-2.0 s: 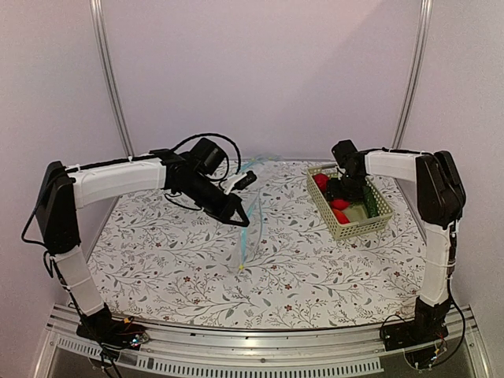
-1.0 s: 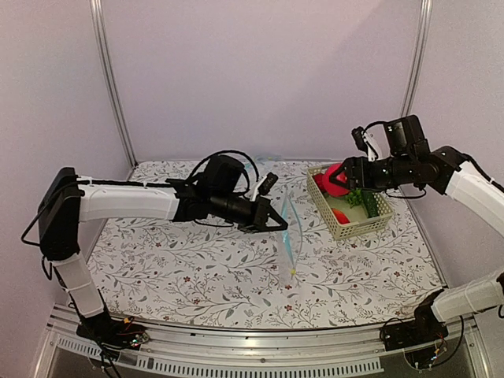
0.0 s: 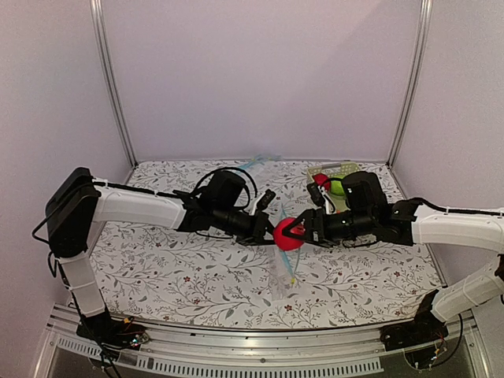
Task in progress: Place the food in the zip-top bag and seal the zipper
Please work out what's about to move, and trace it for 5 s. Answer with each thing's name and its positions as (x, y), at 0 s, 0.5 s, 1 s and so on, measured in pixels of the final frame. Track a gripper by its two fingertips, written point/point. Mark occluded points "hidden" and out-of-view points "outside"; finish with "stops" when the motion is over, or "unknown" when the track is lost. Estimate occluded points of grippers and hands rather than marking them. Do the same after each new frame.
clear zip-top bag with blue zipper: (287, 254) (276, 262) (272, 261) (275, 257) (275, 251) (276, 261) (273, 265) (271, 267) (268, 267) (266, 270) (266, 275)
red tomato: (289, 234) (296, 233) (297, 245) (290, 247) (290, 250) (296, 257) (295, 260) (294, 262) (284, 265) (278, 264) (280, 271)
robot's left gripper: (283, 241)/(283, 241) (281, 241)/(281, 241) (284, 235)/(284, 235) (288, 233)/(288, 233) (291, 228)/(291, 228) (289, 237)/(289, 237) (285, 246)/(285, 246) (285, 248)/(285, 248) (285, 249)/(285, 249) (285, 249)/(285, 249) (280, 255)/(280, 255)
robot's right gripper: (283, 232)/(297, 237) (290, 232)/(305, 237) (287, 243)/(304, 246) (283, 247)/(296, 250) (281, 237)/(295, 240) (286, 239)/(303, 240) (297, 245)/(320, 245) (293, 257)/(311, 261) (283, 254)/(298, 259) (277, 251)/(289, 258) (283, 249)/(298, 256)

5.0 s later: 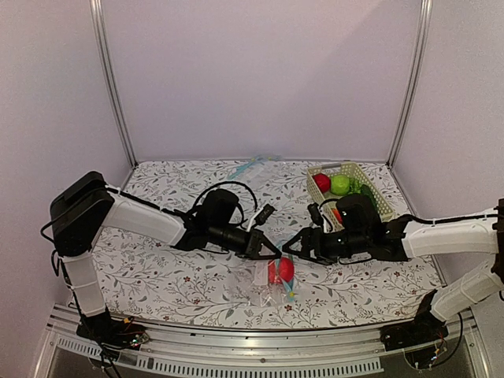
clear zip-top bag with blue zipper: (266, 275) (266, 275) (266, 275) (266, 275) (269, 273) (289, 249) stops
red tomato: (280, 271) (280, 271) (280, 271) (279, 272) (281, 268) (288, 251) (285, 258) (285, 260) (286, 259) stops
robot's left gripper: (280, 256)/(280, 256) (279, 256)/(279, 256) (279, 257)/(279, 257) (279, 256)/(279, 256) (276, 254)/(276, 254) (275, 227)/(275, 227) (264, 235)/(282, 233) (264, 255)/(290, 259) (270, 246)/(297, 250) (277, 240)/(301, 246) (276, 238)/(290, 244)
robot's right gripper: (283, 249)/(298, 256) (296, 253)/(312, 256) (289, 259)/(302, 260) (284, 256)/(294, 256) (289, 252)/(289, 252) (312, 231)/(312, 231) (310, 232)/(310, 232) (310, 227)/(310, 227) stops

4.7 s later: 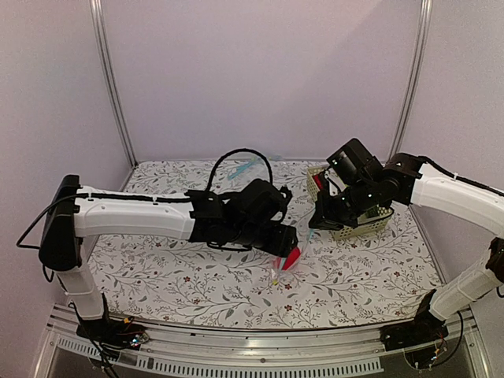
clear zip-top bag with blue zipper: (289, 250) (287, 250) (282, 247) (275, 240) (257, 227) (249, 223) stops
red tomato: (287, 256) (287, 254) (279, 253) (270, 250) (250, 239) (240, 235) stops
orange-red mango: hidden hidden hidden hidden (339, 217) (339, 217) (340, 217) (341, 217) (343, 217) (346, 217) (352, 207)
robot's left gripper: (275, 237)/(296, 243) (279, 242)/(284, 244) (279, 239)/(279, 239) (268, 227)/(268, 227) (248, 214)/(248, 214) (237, 213)/(237, 213) stops
robot's right gripper: (311, 226)/(311, 226) (311, 226)/(311, 226) (313, 228)/(313, 228) (307, 226)/(320, 228) (335, 196)/(359, 200) (350, 198)/(371, 201) (338, 206)/(356, 208) (333, 216)/(351, 217) (336, 220)/(352, 219) (339, 220)/(356, 220) (342, 213)/(356, 213)

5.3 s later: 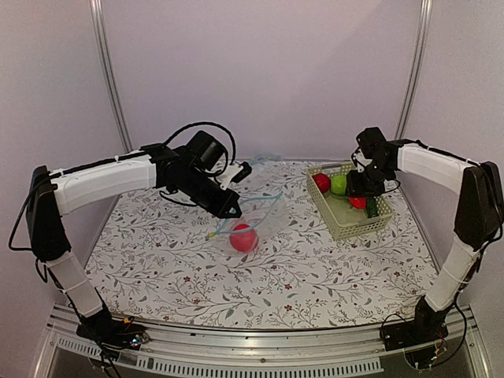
clear zip-top bag with blue zipper: (250, 224) (255, 225) (258, 228) (258, 229) (254, 231) (255, 231) (259, 230) (257, 227) stops
red tomato: (243, 238) (247, 240) (251, 243) (252, 245) (244, 242) (244, 243) (253, 244) (249, 243) (247, 242) stops
orange-red mango: (357, 197) (329, 165) (275, 179) (259, 189) (268, 209) (267, 228) (276, 230) (271, 228) (268, 228) stops
robot's left gripper: (239, 215)/(239, 215) (242, 217)/(242, 217) (246, 219)/(246, 219) (248, 221)/(248, 221) (249, 218)/(249, 218) (250, 218)/(250, 218) (250, 218)/(250, 218) (249, 217)/(249, 217) stops
robot's right gripper: (347, 194)/(362, 194) (320, 168)/(335, 166) (263, 184)/(279, 178) (249, 197)/(265, 190) (258, 211)/(276, 202) (257, 213)/(280, 202) (271, 193)/(302, 183) (319, 185)/(349, 181) (355, 184)/(378, 184) (359, 190)/(376, 189) (363, 198)/(378, 196)

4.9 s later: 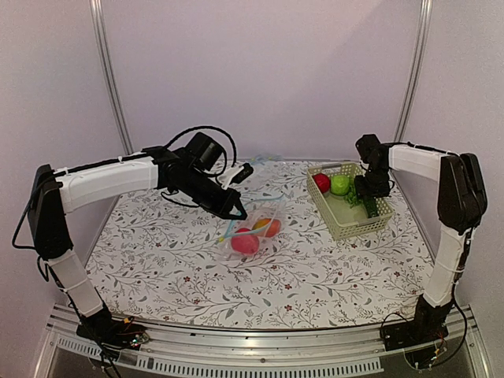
clear zip-top bag with blue zipper: (254, 227) (254, 227) (254, 227) (254, 227) (255, 226) (255, 212) (267, 216) (275, 220) (277, 224) (277, 229) (276, 234)
red tomato: (245, 241) (245, 241) (245, 241) (245, 242) (246, 243) (250, 231) (265, 232) (273, 236) (273, 239) (268, 242) (265, 245)
orange-red mango: (266, 228) (266, 228) (266, 228) (266, 228) (266, 227) (260, 210) (270, 208) (277, 212) (279, 216) (280, 220) (280, 224)
dark green cucumber: (369, 202) (371, 202) (374, 190) (377, 177) (373, 169) (339, 175) (304, 177) (290, 187) (285, 201) (286, 213) (287, 226)
robot's left gripper: (245, 217)/(245, 217) (245, 217)/(245, 217) (245, 217)/(245, 217) (245, 217)/(245, 217) (247, 216)/(247, 216) (248, 206)/(248, 206) (267, 204)/(267, 204) (274, 212)/(274, 212) (274, 212)/(274, 212) (275, 215)/(275, 215) (277, 227)/(277, 227)
robot's right gripper: (361, 197)/(377, 195) (364, 204)/(378, 203) (366, 203)/(376, 201) (367, 196)/(378, 195) (369, 165)/(379, 167) (334, 169)/(343, 172) (294, 169)/(305, 173) (282, 180)/(294, 183) (279, 200)/(291, 201) (279, 211)/(299, 214) (301, 185)/(320, 186)

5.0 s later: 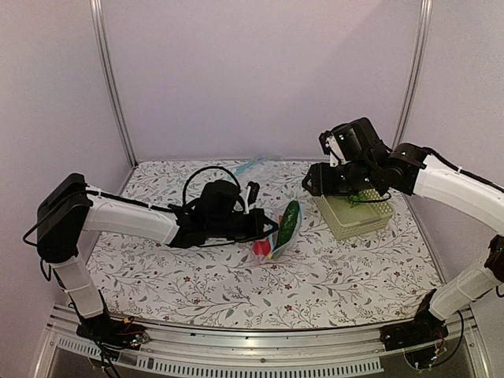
clear zip-top bag with blue zipper: (276, 234) (276, 237) (275, 239) (274, 241) (273, 239) (271, 239) (269, 239) (268, 239) (280, 234) (286, 231) (286, 232)
red tomato: (265, 245) (264, 248) (262, 250) (259, 253) (257, 251) (256, 251) (257, 254) (258, 256) (276, 253) (284, 251) (285, 251)
orange-red mango: (280, 224) (280, 228) (280, 229) hidden hidden hidden hidden hidden (293, 234) (295, 232) (297, 230)
dark green cucumber: (287, 226) (287, 231) (286, 234) (284, 236) (278, 236) (275, 237) (274, 239) (273, 240) (281, 237) stops
robot's left gripper: (277, 228)/(277, 228) (276, 233)/(276, 233) (278, 233)/(278, 233) (282, 231)/(282, 231) (278, 228)/(278, 228) (272, 228)/(272, 228) (269, 228)/(269, 228) (267, 231)/(267, 231) (238, 209)/(259, 212) (236, 240)/(257, 258) (258, 255)/(270, 268)
robot's right gripper: (302, 185)/(319, 186) (292, 207)/(301, 206) (290, 218)/(296, 218) (287, 221)/(292, 221) (283, 224)/(291, 223) (293, 206)/(308, 205) (287, 219)/(305, 217) (286, 216)/(294, 215) (295, 207)/(295, 207) (298, 202)/(298, 202) (299, 201)/(299, 201)

